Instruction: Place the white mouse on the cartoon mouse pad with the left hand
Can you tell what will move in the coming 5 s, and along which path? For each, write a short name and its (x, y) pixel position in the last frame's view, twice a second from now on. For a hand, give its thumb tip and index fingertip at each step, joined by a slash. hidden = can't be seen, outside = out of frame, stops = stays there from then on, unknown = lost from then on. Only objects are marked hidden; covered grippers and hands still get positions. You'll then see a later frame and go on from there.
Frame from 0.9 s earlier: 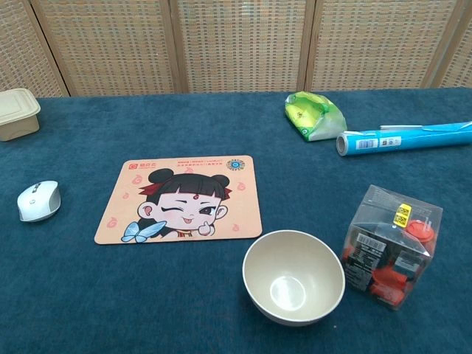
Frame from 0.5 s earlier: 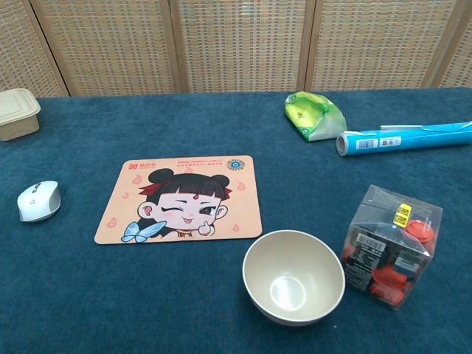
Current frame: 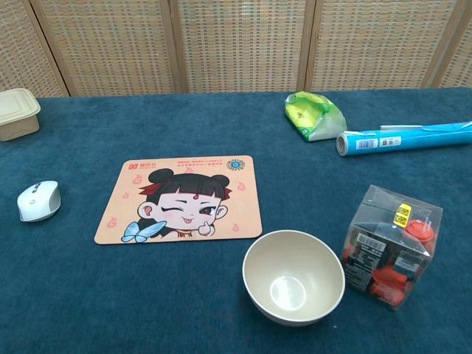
white computer mouse: (39, 201) (39, 201) (39, 201) (39, 201) (39, 201) (39, 201) (39, 201) (39, 201) (36, 204) (34, 204) (47, 189)
five-fingered robot hand: outside outside (0, 177)/(22, 107) (0, 191)/(41, 134) (0, 204)/(56, 158) (0, 211)/(55, 170) (1, 215)/(59, 179) (8, 216)/(64, 182) (13, 218)/(60, 190) (15, 218)/(56, 193) (29, 202)/(68, 176)

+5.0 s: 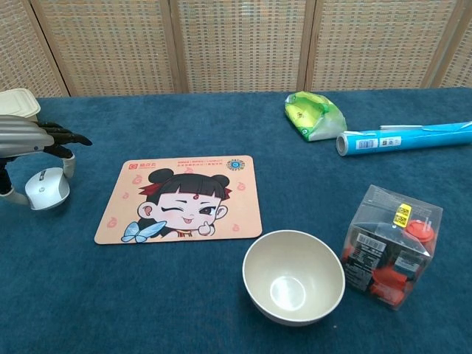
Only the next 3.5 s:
white computer mouse: (47, 189) (98, 173) (153, 174) (170, 183) (177, 184) stops
five-fingered robot hand: (29, 202)/(68, 176) (80, 185)/(118, 162) (136, 185)/(172, 165) (154, 192)/(190, 174) (159, 193)/(204, 167) (151, 167)/(207, 120) (93, 147)/(146, 73) (16, 191)/(28, 110)

